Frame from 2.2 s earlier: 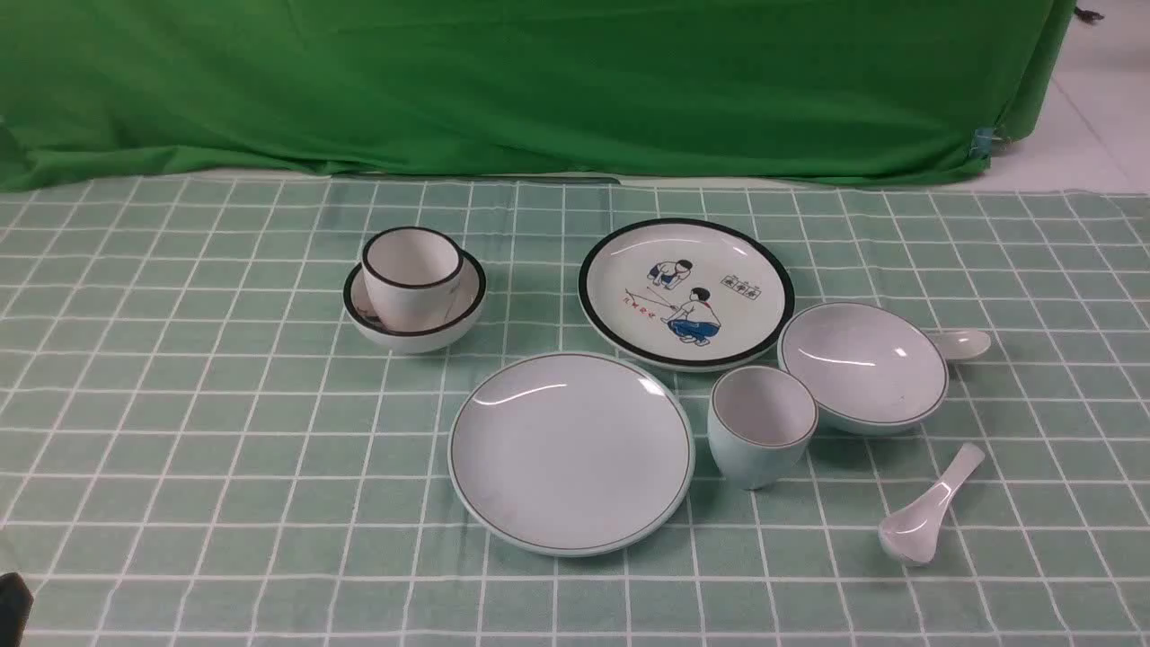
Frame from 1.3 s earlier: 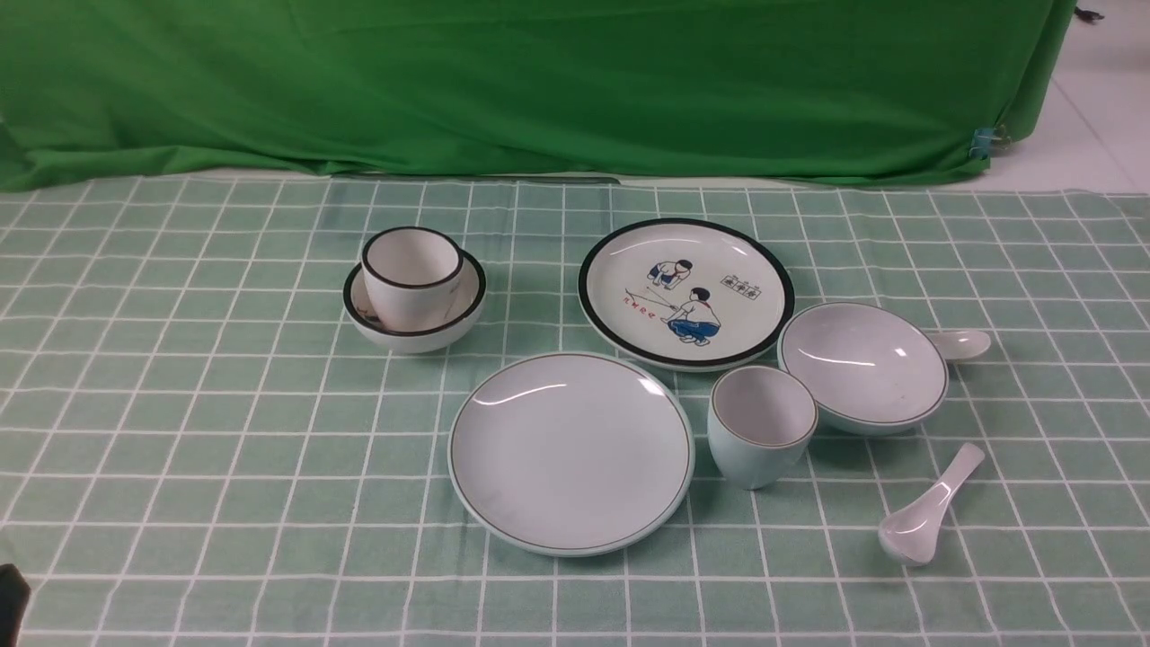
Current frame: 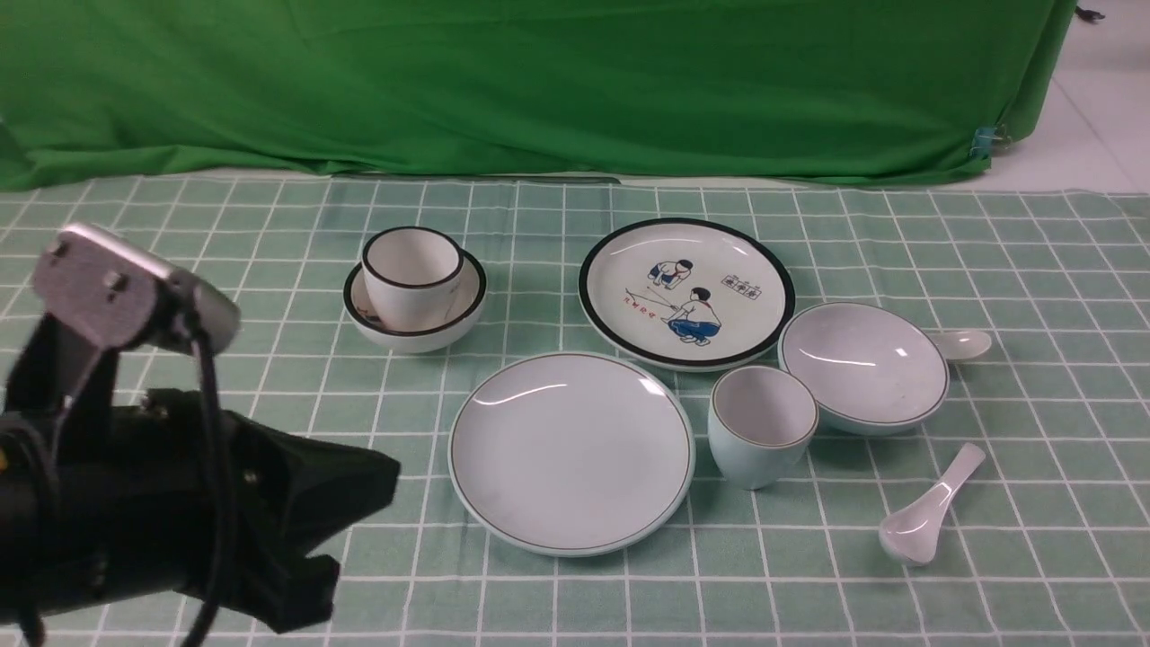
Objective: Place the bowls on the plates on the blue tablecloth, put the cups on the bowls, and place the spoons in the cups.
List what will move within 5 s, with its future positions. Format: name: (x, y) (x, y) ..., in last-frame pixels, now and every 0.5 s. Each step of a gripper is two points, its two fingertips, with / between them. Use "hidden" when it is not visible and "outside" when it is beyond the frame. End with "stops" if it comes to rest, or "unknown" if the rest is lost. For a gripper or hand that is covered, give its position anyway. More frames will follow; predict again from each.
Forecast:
pale blue bowl: (862, 368) (862, 368) (862, 368) (862, 368) (857, 368) (783, 363) (619, 350) (573, 383) (571, 433) stops
robot's left gripper: (392, 482)/(392, 482) (414, 508)/(415, 509) (396, 481)/(397, 482) (345, 485)/(346, 486) (340, 484)/(341, 486) (339, 484)/(340, 486) (344, 484)/(345, 485) (345, 489)/(346, 491) (345, 489)/(346, 491) (343, 490)/(344, 491) (312, 476)/(313, 478)
robot's right gripper: outside outside (1010, 442)/(1037, 435) (924, 352)/(974, 352) (904, 398)/(948, 399) (931, 337)/(940, 337) (690, 252)/(699, 250) (635, 388)/(643, 385) (623, 399)/(648, 389) (719, 322)/(756, 295) (722, 445)/(763, 409)

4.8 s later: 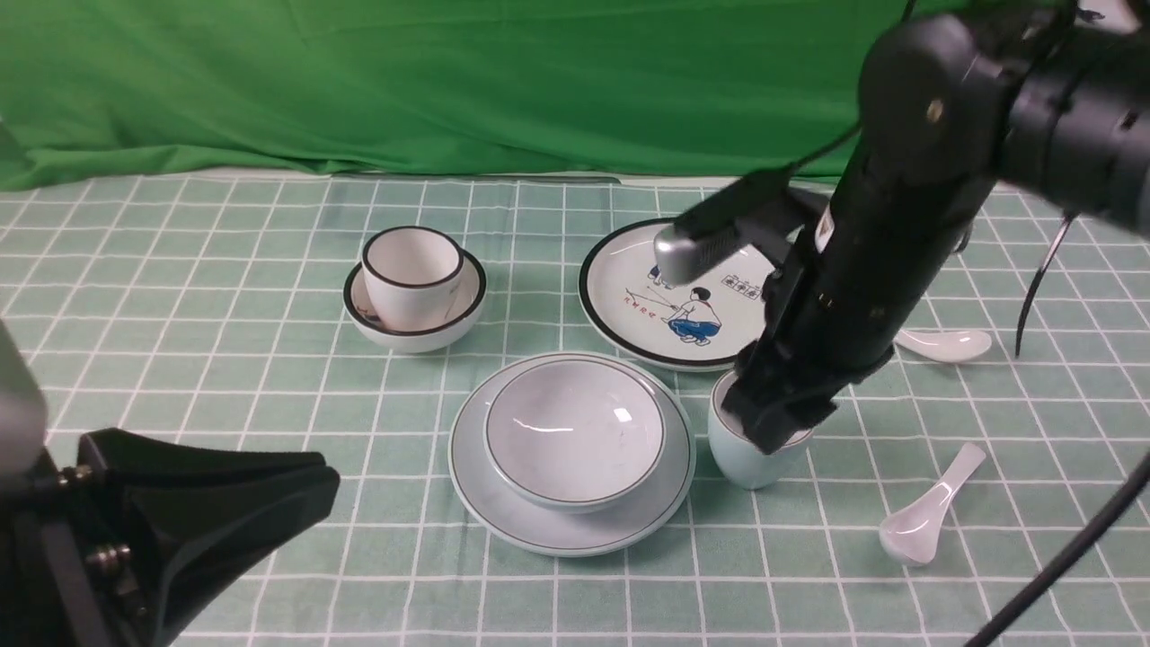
pale blue cup: (762, 426) (762, 426) (699, 349) (653, 373) (606, 397) (588, 406) stops
plain white ceramic spoon: (929, 510) (929, 510) (929, 510) (929, 510) (929, 510) (929, 510) (929, 510) (929, 510) (969, 527) (807, 445) (645, 363)
robot's left gripper: (319, 484)/(320, 486) (313, 476)/(314, 478) (313, 479)/(314, 481) (313, 478)/(314, 480) (313, 478)/(314, 480) (312, 481)/(313, 483) (316, 484)/(318, 485) (319, 484)/(320, 486) (319, 484)/(320, 486) (315, 484)/(316, 485) (310, 463)/(311, 465)
robot's right gripper: (759, 434)/(793, 403) (706, 448)/(740, 418) (632, 357)/(641, 349) (565, 428)/(573, 420) (543, 432)/(578, 403) (711, 335)/(741, 309) (960, 475)/(1028, 483) (925, 479)/(981, 493) (931, 473)/(954, 475) (640, 239)/(663, 228) (560, 255)/(582, 245)

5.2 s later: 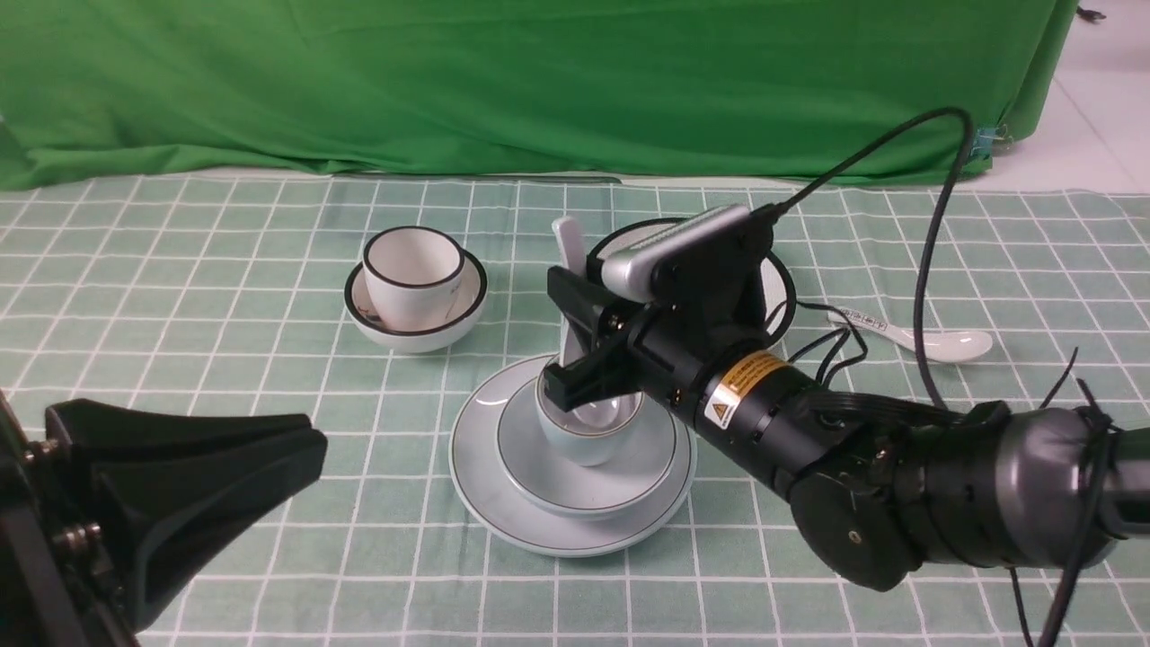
plain white ceramic spoon: (580, 331) (580, 343) (580, 356) stops
robot's left gripper: (306, 446)/(307, 448) (303, 437)/(304, 438) (175, 365)/(176, 366) (107, 516)/(108, 518) (219, 612)/(220, 614) (227, 628)/(229, 629) (228, 632)/(230, 634) (228, 632)/(229, 634) (185, 584)/(186, 585) (34, 587)/(37, 587) (37, 591)/(39, 592)
robot's right gripper: (558, 281)/(578, 271) (544, 306)/(590, 284) (695, 322)/(724, 307) (958, 570)/(966, 562) (984, 573)/(997, 559) outside outside outside outside stops

